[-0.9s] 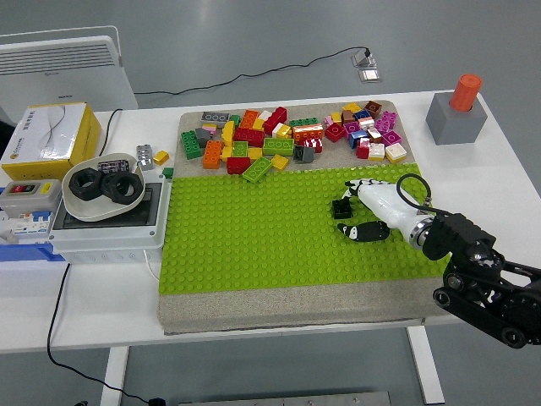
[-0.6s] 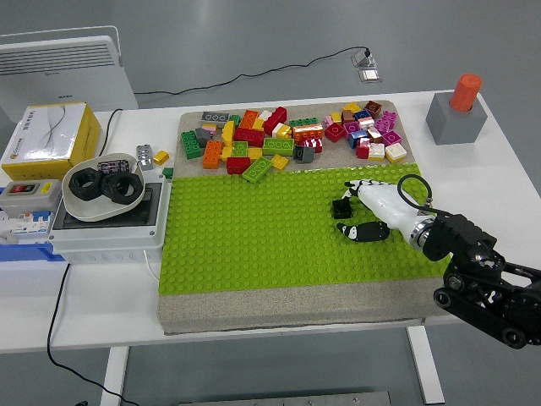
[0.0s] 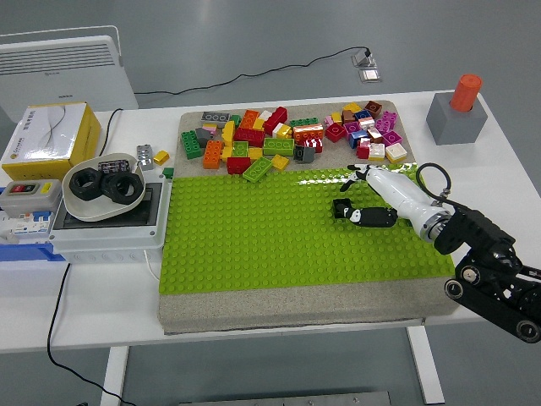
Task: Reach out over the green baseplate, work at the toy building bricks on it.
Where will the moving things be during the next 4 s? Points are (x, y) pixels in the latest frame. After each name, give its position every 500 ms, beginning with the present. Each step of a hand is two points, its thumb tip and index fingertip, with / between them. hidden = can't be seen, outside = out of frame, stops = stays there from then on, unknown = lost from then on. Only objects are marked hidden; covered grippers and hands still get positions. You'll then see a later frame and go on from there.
white and black robot hand: (345, 211)/(341, 190) (411, 196)/(411, 171) (433, 218)/(423, 191) (423, 227)/(413, 200) (421, 227)/(414, 201) (417, 227)/(411, 200) (417, 217)/(412, 187) (417, 203)/(424, 181) (420, 219)/(417, 191)

